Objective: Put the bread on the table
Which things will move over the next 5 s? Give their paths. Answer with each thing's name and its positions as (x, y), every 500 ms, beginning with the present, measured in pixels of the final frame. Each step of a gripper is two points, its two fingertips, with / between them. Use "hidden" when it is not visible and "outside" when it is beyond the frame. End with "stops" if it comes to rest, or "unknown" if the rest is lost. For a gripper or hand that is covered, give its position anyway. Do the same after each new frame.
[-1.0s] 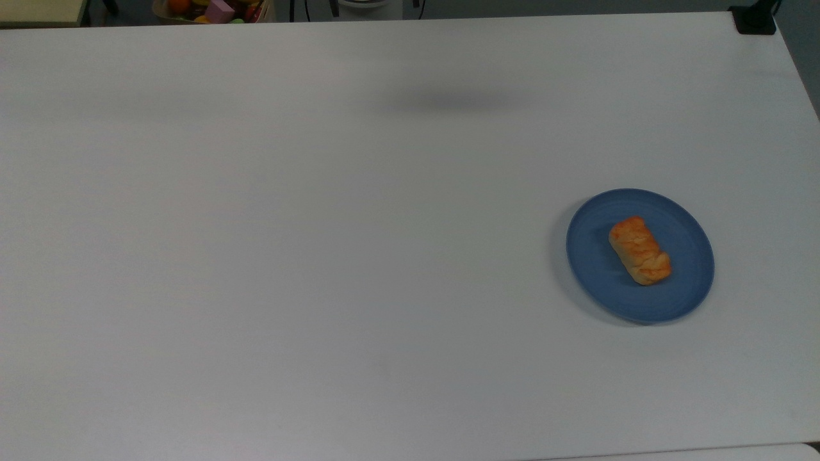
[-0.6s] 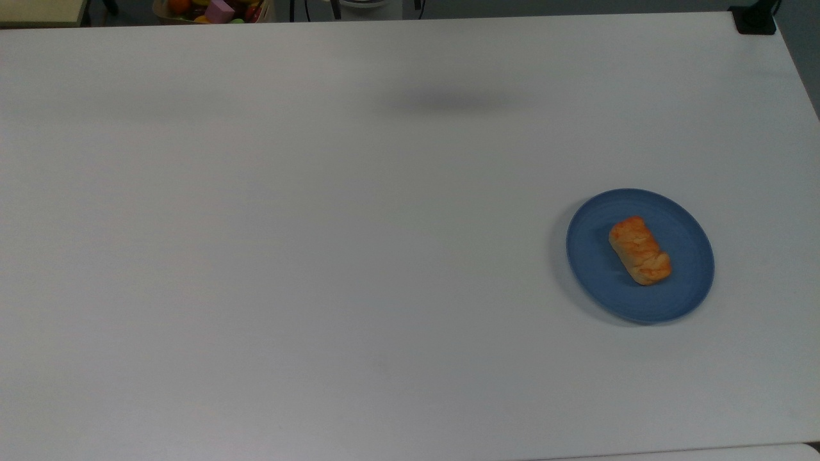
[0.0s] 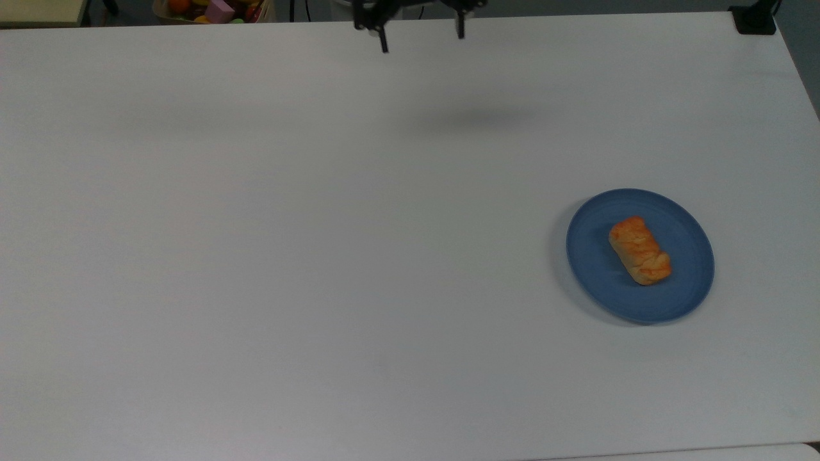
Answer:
golden bread roll: (641, 251) (641, 251) (641, 251) (641, 251) (641, 251) (642, 251) (646, 251) (660, 243) (649, 182) (575, 83) (453, 30)
gripper: (389, 47)/(458, 35) (486, 73)/(555, 59) (558, 153)/(622, 141) (598, 203)/(658, 192) (611, 232)/(665, 219) (614, 248)/(666, 236) (624, 250)/(654, 243) (638, 243)/(666, 237) (627, 179)/(659, 174) (559, 86)/(596, 84) (425, 11)/(461, 9)

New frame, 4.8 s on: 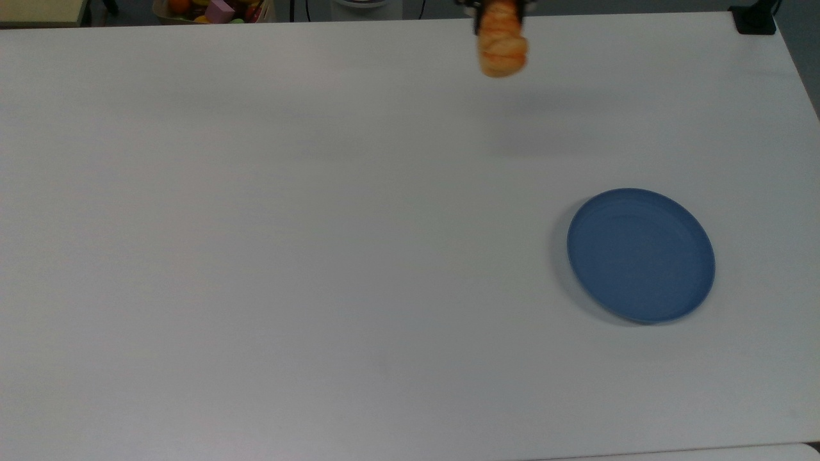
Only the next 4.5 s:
golden bread roll: (502, 32) (370, 29) (322, 72) (282, 110) (286, 117) stops
gripper: (479, 30)/(515, 28) (344, 22)/(377, 19) (277, 57)/(307, 55) (267, 109)/(294, 108) (272, 124)/(299, 123) (267, 114)/(312, 113) (262, 88)/(321, 88) (312, 27)/(379, 31) (374, 1)/outside (342, 35)/(413, 25)

